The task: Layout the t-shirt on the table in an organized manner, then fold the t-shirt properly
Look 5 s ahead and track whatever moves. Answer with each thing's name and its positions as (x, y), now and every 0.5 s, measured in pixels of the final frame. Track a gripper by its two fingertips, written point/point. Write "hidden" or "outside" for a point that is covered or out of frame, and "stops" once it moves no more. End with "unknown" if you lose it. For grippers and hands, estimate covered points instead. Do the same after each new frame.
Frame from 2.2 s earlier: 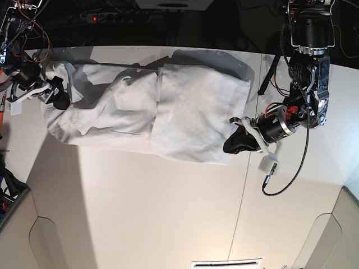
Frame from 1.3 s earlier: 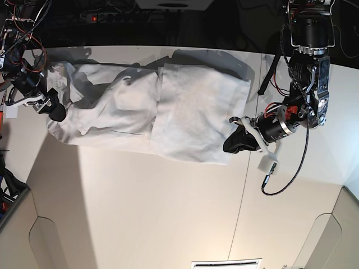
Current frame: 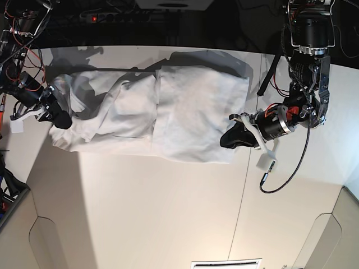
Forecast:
white t-shirt: (155, 114) (154, 118) (182, 119) (194, 118) (204, 116) (209, 115) (209, 115) (209, 116) (209, 116) (207, 116) (206, 116)
robot's left gripper: (225, 141)/(224, 141) (228, 128)/(227, 128) (232, 117)/(232, 117) (230, 125)/(229, 125) (260, 113)/(260, 113) (256, 108)/(256, 108) (255, 112)/(254, 112) (255, 114)/(254, 114) (255, 119)/(254, 119) (285, 166)/(284, 166) (213, 155)/(213, 154)
robot's right gripper: (66, 125)/(66, 125) (65, 143)/(64, 143) (168, 141)/(167, 142) (208, 135)/(207, 136) (226, 131)/(225, 132) (227, 125)/(225, 126) (251, 124)/(239, 133) (239, 169)/(238, 169) (172, 136)/(172, 136) (160, 108)/(160, 108) (161, 109)/(161, 109)

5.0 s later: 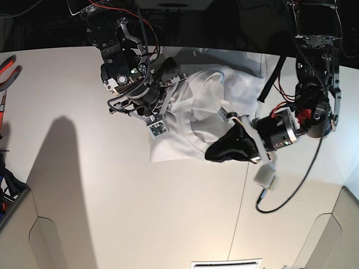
white t-shirt: (206, 116) (207, 115) (218, 122) (233, 137) (235, 141) (233, 136) (234, 136) (214, 144) (119, 174) (63, 152) (54, 144)
robot's left gripper: (213, 155)/(213, 154) (208, 139)/(207, 139) (232, 152)/(232, 152) (232, 164)/(231, 164) (261, 209)/(251, 205) (298, 203)/(289, 199) (299, 195)/(289, 191) (299, 195)/(289, 191) (298, 196)/(289, 192) (283, 195)/(273, 192) (280, 198)/(270, 195)
robot's right gripper: (161, 109)/(161, 109) (162, 109)/(162, 109) (163, 104)/(163, 104) (163, 113)/(163, 113) (169, 145)/(169, 145) (227, 162)/(215, 173) (228, 152)/(227, 153) (203, 140)/(202, 141) (96, 152)/(95, 152) (46, 133)/(45, 132) (26, 152)/(25, 151)

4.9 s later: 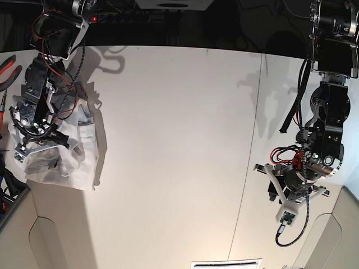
white t-shirt: (54, 143) (50, 149) (51, 146) (51, 146) (52, 146) (52, 146) (53, 151) stops
robot's left gripper: (280, 198)/(270, 195) (279, 199)/(269, 195) (279, 199)/(269, 195) (279, 199)/(269, 195) (279, 199)/(269, 195) (279, 199)/(269, 195) (279, 199)/(269, 195) (279, 198)/(269, 194) (273, 196)/(272, 196) (277, 181)/(276, 181) (303, 99)/(303, 98)
robot's right gripper: (37, 138)/(36, 137) (19, 153)/(18, 152) (31, 156)/(24, 153) (55, 172)/(38, 166) (59, 168)/(51, 165) (53, 176)/(53, 176) (48, 203)/(47, 203) (54, 205)/(41, 200) (43, 209)/(43, 209) (29, 162)/(29, 162) (37, 91)/(37, 91)

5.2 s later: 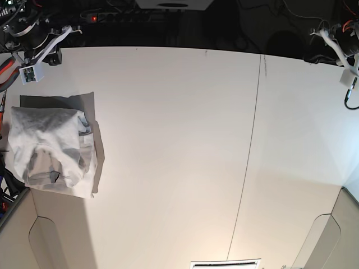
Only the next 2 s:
robot's left gripper: (307, 60)/(306, 60) (311, 15)/(311, 15) outside (233, 1)/(232, 1) (247, 9)/(246, 8)
robot's right gripper: (53, 65)/(53, 65) (64, 24)/(64, 24) outside (111, 9)/(111, 9) (126, 12)/(126, 12)

